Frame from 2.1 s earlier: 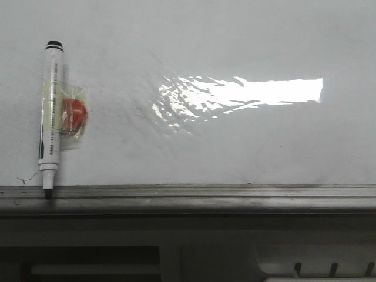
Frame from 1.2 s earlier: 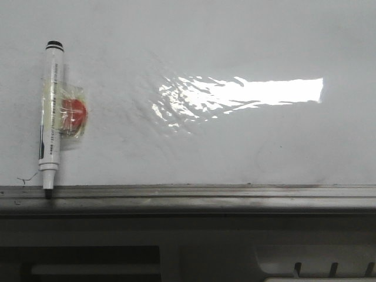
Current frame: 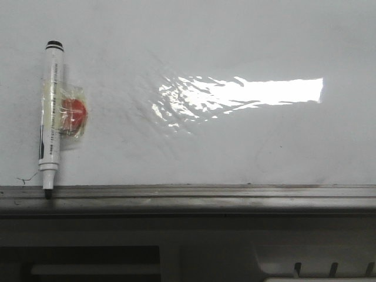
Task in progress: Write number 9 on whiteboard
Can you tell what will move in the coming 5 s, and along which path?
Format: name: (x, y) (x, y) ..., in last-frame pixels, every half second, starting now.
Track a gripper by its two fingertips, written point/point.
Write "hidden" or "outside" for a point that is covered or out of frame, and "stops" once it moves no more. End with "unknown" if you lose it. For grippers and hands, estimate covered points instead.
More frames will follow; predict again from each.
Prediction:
white marker with taped red magnet: (55, 118) (55, 118) (55, 118) (55, 118) (55, 118) (55, 118) (76, 111) (147, 83) (152, 86) (153, 85) (156, 79)
left gripper: outside outside outside outside outside (57, 130)/(23, 148) (92, 156)/(69, 157) (160, 169)/(145, 154) (162, 183)/(155, 161) (164, 186)/(159, 162) (171, 175)/(163, 157)
right gripper: outside outside outside outside outside outside outside outside outside (175, 18)/(190, 38) (114, 32)/(144, 38)

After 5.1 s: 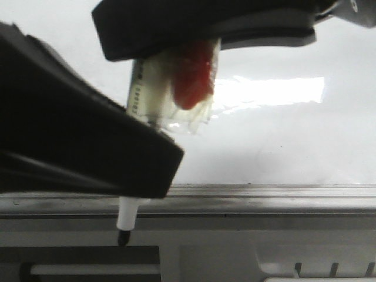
white marker with taped red magnet: (157, 78) (280, 148) hidden (308, 9) (303, 8) (297, 10) (298, 16) (298, 22) (296, 32) (292, 82) (225, 47)
right gripper: (102, 35)/(135, 38) (189, 84)/(232, 89) outside outside outside outside outside (275, 3)/(291, 1) outside (256, 67)/(276, 63) outside

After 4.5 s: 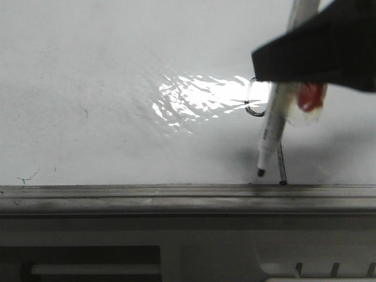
white marker with taped red magnet: (292, 82) (225, 47) (178, 29) (160, 36) (142, 43) (132, 53) (123, 65) (115, 76) (118, 87) (119, 94) (119, 94)
left gripper: outside outside (155, 152)/(151, 121) (158, 141)/(149, 118) (160, 131)/(147, 115) (152, 123)/(137, 111) (140, 115)/(124, 107) (129, 107)/(112, 103) (145, 104)/(121, 101) (116, 69)/(81, 75) (60, 18)/(13, 39)
right gripper: (256, 67)/(276, 63) outside outside outside (50, 9)/(97, 6) outside outside outside outside outside outside

